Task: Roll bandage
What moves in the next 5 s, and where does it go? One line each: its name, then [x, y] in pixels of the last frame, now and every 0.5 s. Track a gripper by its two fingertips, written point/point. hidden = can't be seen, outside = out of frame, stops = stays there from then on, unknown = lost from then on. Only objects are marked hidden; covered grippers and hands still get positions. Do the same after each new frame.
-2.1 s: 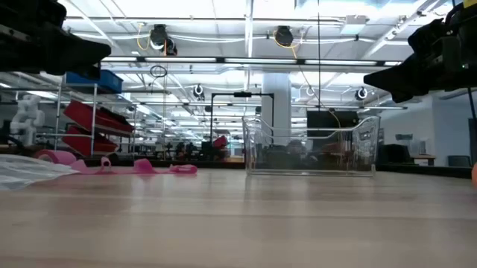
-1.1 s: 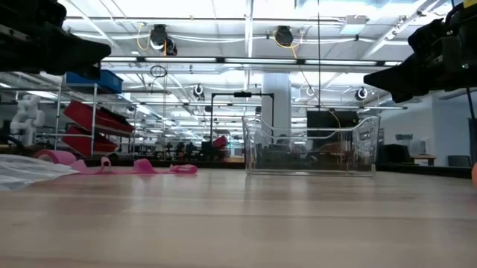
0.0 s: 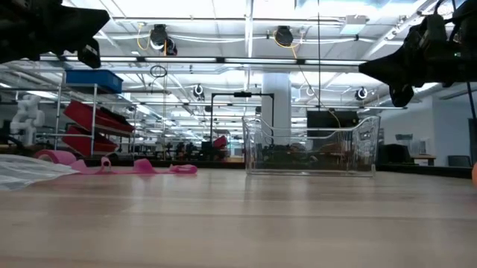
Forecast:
pink bandage: [112, 165] [112, 165] [112, 165] [112, 165] [112, 165] [113, 165] [114, 165] [116, 165] [119, 160] [127, 150] [153, 116]
robot's left gripper: [109, 18]/[108, 17] [120, 34]/[119, 33] [137, 60]/[137, 60] [100, 94]/[101, 93] [60, 120]/[63, 120] [41, 141]/[45, 146] [40, 153]/[41, 164] [44, 159]/[43, 170] [48, 156]/[48, 157] [84, 125]/[84, 126] [135, 66]/[135, 66]
robot's right gripper: [359, 69]/[359, 69] [340, 64]/[340, 67] [314, 69]/[313, 77] [309, 91]/[308, 97] [308, 111]/[308, 116] [308, 115]/[307, 117] [307, 112]/[306, 115] [307, 112]/[306, 114] [305, 109]/[305, 112] [320, 43]/[314, 52] [318, 17]/[310, 29]

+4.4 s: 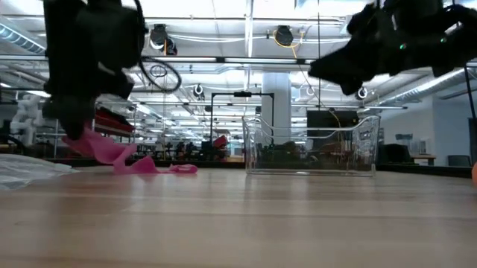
pink bandage: [121, 156] [148, 123] [189, 94] [211, 82] [208, 85] [213, 84] [216, 84] [219, 84] [218, 86] [227, 86] [219, 97]
robot's left gripper: [76, 136]/[76, 137] [121, 78]/[121, 78] [194, 5]/[193, 6] outside outside outside outside outside outside outside [211, 27]/[211, 27]
robot's right gripper: [311, 61]/[308, 69] [325, 21]/[316, 32] outside outside outside outside outside outside outside outside [290, 24]/[292, 42]

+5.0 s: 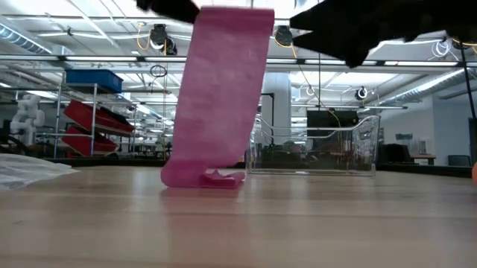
pink bandage: [219, 97] [222, 102] [224, 106] [234, 96] [267, 45] [259, 65] [246, 78] [227, 74] [224, 4] [227, 2] [227, 10]
robot's left gripper: [211, 27]/[211, 27] [209, 46]/[209, 45] [213, 45]/[213, 45] [208, 62]/[207, 63] [211, 79]/[210, 80] [207, 70]/[206, 71] [195, 76]/[194, 76] [179, 61]/[177, 62] outside outside [189, 5]/[189, 4]
robot's right gripper: [290, 24]/[292, 42] [270, 71]/[274, 86] [221, 95]/[224, 101] [232, 2]/[232, 2] outside [242, 8]/[242, 18] [249, 8]/[249, 30] [263, 21]/[264, 44] [299, 61]/[300, 80] [288, 4]/[290, 12] outside/[277, 3]

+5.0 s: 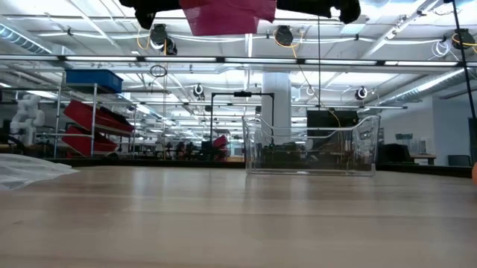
pink bandage: [227, 10] [218, 21] [212, 40] [213, 35] [216, 26] [218, 23] [215, 20] [223, 18] [243, 20] [237, 36] [236, 56]
robot's left gripper: [189, 5]/[189, 4] [187, 9]/[187, 8] [174, 43]/[173, 43] [172, 38]/[171, 38] [179, 23]/[178, 22] [181, 21]/[180, 21] [183, 20]/[182, 19] [181, 12]/[179, 11] outside outside outside
robot's right gripper: outside/[277, 3] [253, 7]/[254, 10] outside [282, 2]/[283, 3] [285, 29]/[285, 26] [273, 16]/[274, 12] outside [278, 7]/[278, 7] [278, 23]/[280, 25] outside outside

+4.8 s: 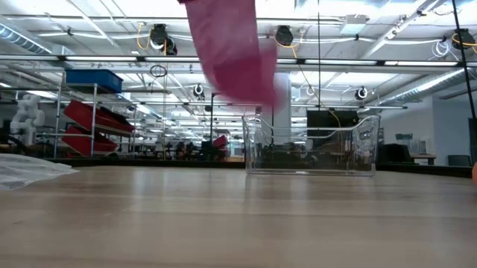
pink bandage: [233, 46] [241, 71] [245, 83] [248, 71] [255, 54] [259, 62] [256, 73] [250, 79] [243, 82] [236, 83] [235, 84]
robot's left gripper: outside outside outside outside [171, 7]/[169, 7] outside outside outside outside outside [200, 1]/outside
robot's right gripper: outside outside/[272, 3] outside/[245, 7] [253, 10]/[253, 10] outside outside [254, 1]/[255, 3] outside outside outside/[240, 9] [243, 22]/[243, 22]

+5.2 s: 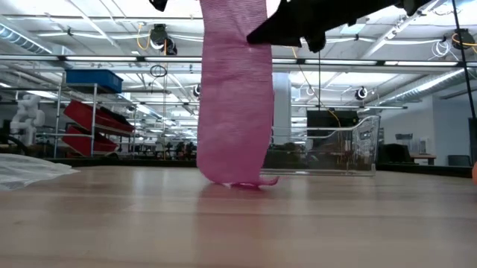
pink bandage: [236, 85] [252, 80] [271, 74] [267, 79] [248, 82] [226, 81] [232, 84] [230, 86] [222, 88] stops
robot's right gripper: [250, 41]/[250, 41] [261, 39]/[261, 39] [270, 6]/[270, 6] [257, 26]/[257, 26] [266, 25]/[269, 35] outside outside outside outside outside outside

